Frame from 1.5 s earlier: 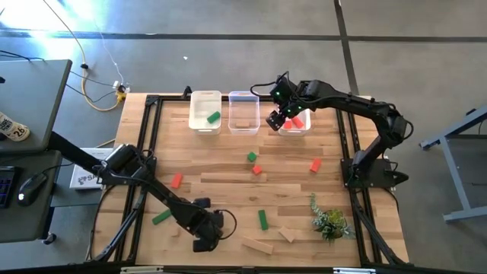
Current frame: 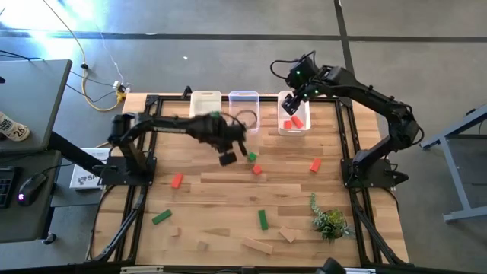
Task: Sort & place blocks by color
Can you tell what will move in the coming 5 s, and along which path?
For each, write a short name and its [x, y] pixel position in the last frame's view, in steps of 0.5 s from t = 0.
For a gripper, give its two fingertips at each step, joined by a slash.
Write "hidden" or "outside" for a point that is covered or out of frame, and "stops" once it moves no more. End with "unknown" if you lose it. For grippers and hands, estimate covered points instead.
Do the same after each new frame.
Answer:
long green block: [214, 119] [210, 117] [207, 115] [205, 114] [206, 116] [201, 113] stops
robot's left gripper: [226, 139]/[227, 143] [213, 111]/[215, 114] [205, 105]/[208, 108] [208, 111]/[210, 113] [208, 108]/[212, 113] [208, 107]/[212, 114] [205, 112]/[210, 118] stops
robot's right gripper: [286, 101]/[293, 94] [277, 113]/[284, 107] [267, 141]/[274, 134] [260, 171]/[268, 163] [261, 200]/[268, 192] [264, 220]/[272, 212] [262, 238]/[269, 229] [263, 249]/[268, 238] [262, 254]/[266, 242] [262, 255]/[265, 243] [265, 248]/[267, 240]

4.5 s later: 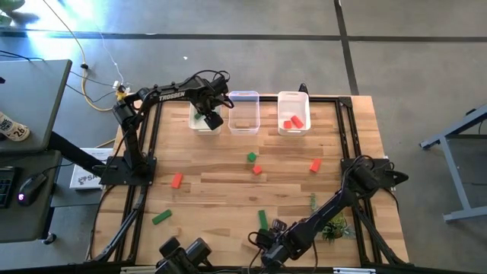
long wooden block: [257, 245] [257, 245] [257, 245] [257, 245] [258, 241] [256, 218] [254, 200] hidden hidden hidden [247, 117]
robot's left gripper: [205, 114]/[210, 120] [205, 114]/[209, 120] [207, 113]/[211, 119] [207, 112]/[211, 119] [207, 112]/[211, 119] [207, 113]/[211, 120] [207, 108]/[211, 115] [200, 97]/[205, 105] [190, 99]/[195, 107] [188, 109]/[193, 116] [188, 108]/[193, 115]
robot's right gripper: [262, 255]/[265, 243] [265, 248]/[267, 240] [267, 240]/[270, 234] [267, 240]/[269, 235] [263, 240]/[265, 236] [262, 227]/[265, 223] [261, 189]/[264, 185] [256, 149]/[258, 145] [247, 111]/[250, 108] [245, 107]/[248, 105] [245, 120]/[251, 116]

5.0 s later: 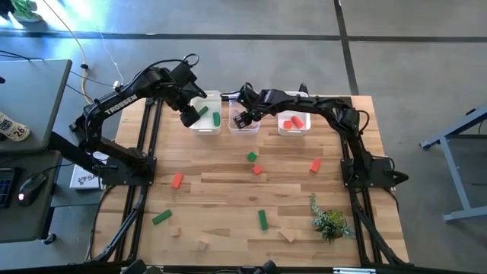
robot's left gripper: [188, 108]/[193, 115] [188, 109]/[192, 116] [188, 109]/[192, 116] [188, 109]/[192, 116] [189, 110]/[194, 117] [191, 110]/[195, 117] [191, 109]/[195, 117] [191, 109]/[195, 117] [191, 109]/[195, 117] [192, 109]/[197, 116] [201, 114]/[207, 121]
robot's right gripper: [245, 120]/[251, 116] [237, 129]/[243, 126] [243, 156]/[249, 151] [251, 170]/[259, 162] [253, 175]/[261, 168] [258, 174]/[262, 171] [253, 177]/[263, 169] [257, 172]/[261, 169] [259, 163]/[263, 160] [273, 125]/[277, 122] [288, 112]/[292, 109]

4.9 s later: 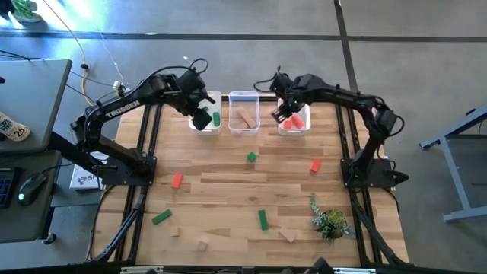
robot's left gripper: [200, 112]/[205, 119] [201, 131]/[206, 139] [193, 154]/[198, 162] [180, 171]/[185, 180] [166, 186]/[172, 197] [152, 202]/[158, 212] [155, 211]/[159, 221] [157, 212]/[161, 222] [158, 213]/[162, 223] [159, 212]/[162, 218] [167, 214]/[168, 216]
robot's right gripper: [286, 113]/[290, 109] [292, 113]/[295, 110] [291, 112]/[297, 106] [288, 112]/[294, 105] [283, 111]/[290, 105] [267, 109]/[274, 103] [262, 116]/[268, 109] stops

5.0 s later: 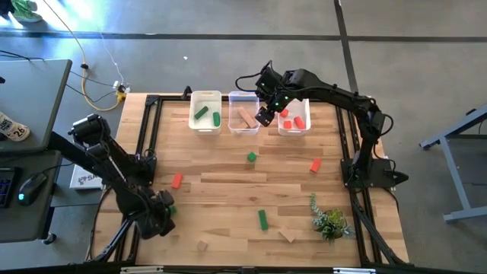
long green block: [168, 213] [188, 190] [205, 158] [209, 133] [205, 116] [205, 113] [205, 115] [205, 118] stops
robot's left gripper: [167, 214]/[168, 216] [189, 194]/[192, 196] [205, 158]/[207, 159] [212, 128]/[215, 129] [201, 112]/[204, 113] [203, 114]/[205, 116] [203, 118]/[207, 121] [205, 113]/[210, 118] [209, 103]/[214, 107] stops
robot's right gripper: [262, 117]/[268, 110] [263, 118]/[268, 109] [262, 118]/[267, 109] [258, 116]/[265, 108] [258, 139]/[265, 132] [257, 163]/[265, 157] [263, 197]/[271, 189] [272, 224]/[281, 217] [277, 234]/[287, 226] [282, 238]/[291, 230] [282, 240]/[289, 233]

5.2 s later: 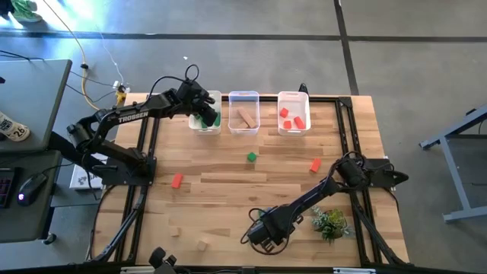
robot's left gripper: [208, 106]/[214, 110] [210, 107]/[215, 111] [210, 115]/[215, 120] [202, 128]/[207, 133] [192, 143]/[197, 148] [184, 160]/[189, 166] [179, 175]/[184, 181] [168, 179]/[176, 182] [169, 179]/[177, 181] [170, 180]/[178, 183] [168, 180]/[174, 183]
robot's right gripper: [283, 237]/[287, 234] [276, 213]/[280, 210] [254, 170]/[257, 167] [238, 140]/[240, 137] [238, 113]/[241, 110] [242, 114]/[244, 110] [240, 116]/[245, 108] [240, 112]/[245, 103] [240, 109]/[245, 100] stops

